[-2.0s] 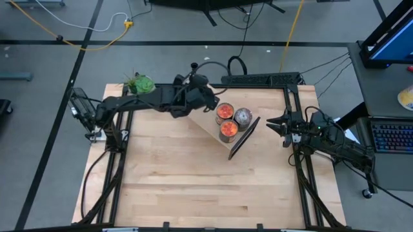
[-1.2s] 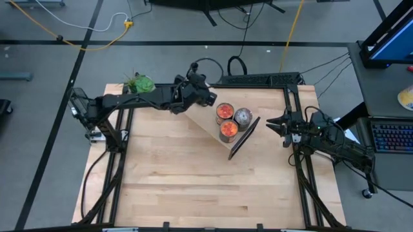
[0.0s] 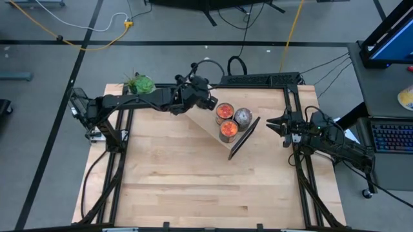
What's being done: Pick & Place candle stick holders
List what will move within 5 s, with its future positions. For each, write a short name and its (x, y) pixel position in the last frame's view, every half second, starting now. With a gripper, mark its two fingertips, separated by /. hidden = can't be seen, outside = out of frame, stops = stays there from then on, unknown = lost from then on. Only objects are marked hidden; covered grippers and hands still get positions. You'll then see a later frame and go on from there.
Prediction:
robot's left gripper: (205, 84)/(207, 86) (204, 85)/(206, 87) (201, 85)/(206, 87) (201, 87)/(208, 91) (199, 93)/(205, 97) (197, 104)/(203, 109) (194, 139)/(198, 145) (188, 153)/(192, 161) (187, 152)/(191, 160) (173, 145)/(175, 151) (160, 134)/(159, 141)

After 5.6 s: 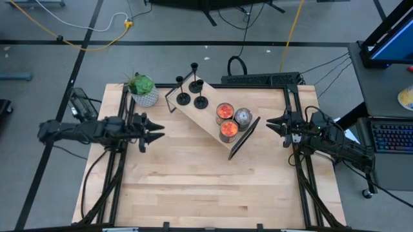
robot's left gripper: (165, 128)/(165, 135) (159, 123)/(159, 129) (157, 127)/(157, 133) (161, 129)/(161, 135) stops
robot's right gripper: (266, 124)/(266, 121) (266, 124)/(266, 121) (266, 128)/(266, 124) (262, 122)/(263, 119) (262, 116)/(263, 113) (263, 113)/(265, 111) (264, 113)/(265, 110) stops

